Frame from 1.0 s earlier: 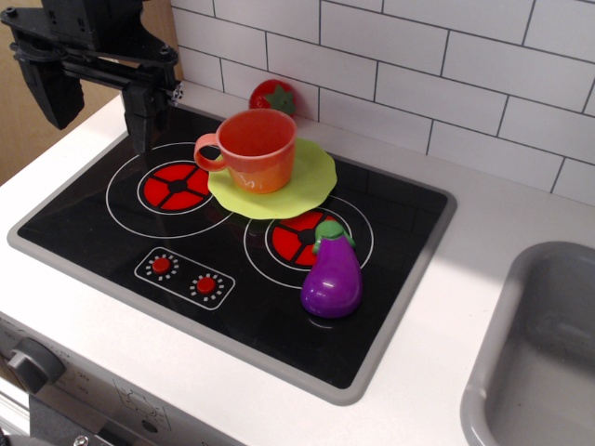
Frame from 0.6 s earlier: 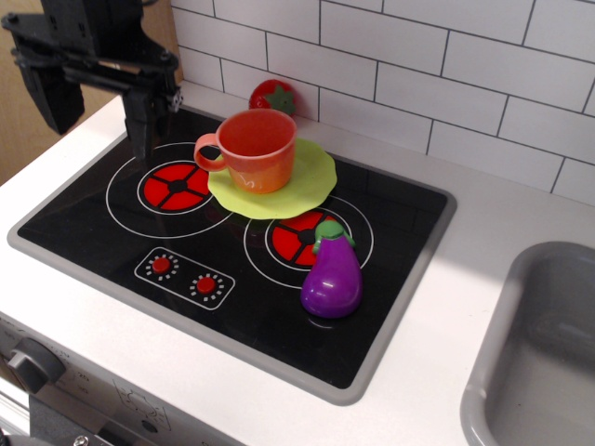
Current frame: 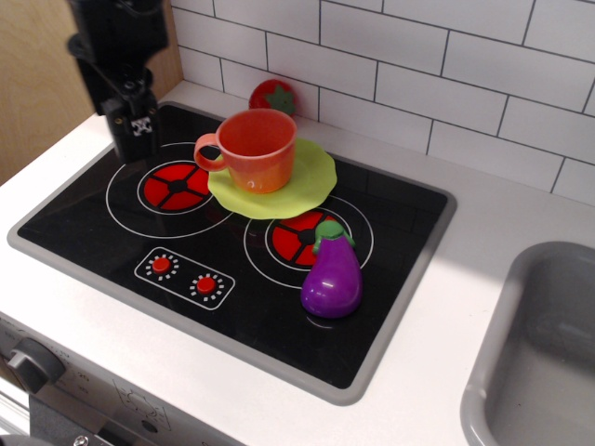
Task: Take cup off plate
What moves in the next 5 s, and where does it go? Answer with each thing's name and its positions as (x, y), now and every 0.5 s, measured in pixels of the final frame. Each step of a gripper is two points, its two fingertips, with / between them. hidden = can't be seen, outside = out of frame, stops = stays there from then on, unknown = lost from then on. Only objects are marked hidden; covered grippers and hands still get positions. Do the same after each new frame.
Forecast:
orange-red cup: (254, 151) (254, 151) (254, 151) (257, 145) (260, 123) (187, 126) (158, 152) (119, 170) (108, 188) stops
black robot gripper: (104, 115)/(137, 162) (161, 115)/(177, 169) (192, 135)/(203, 180) (203, 152)/(207, 168) (206, 134)/(211, 149) (130, 143)/(133, 157) (100, 167)/(99, 181) (67, 185)/(63, 202) (58, 199)/(43, 233) (46, 166)/(48, 220) (52, 102)/(59, 151)

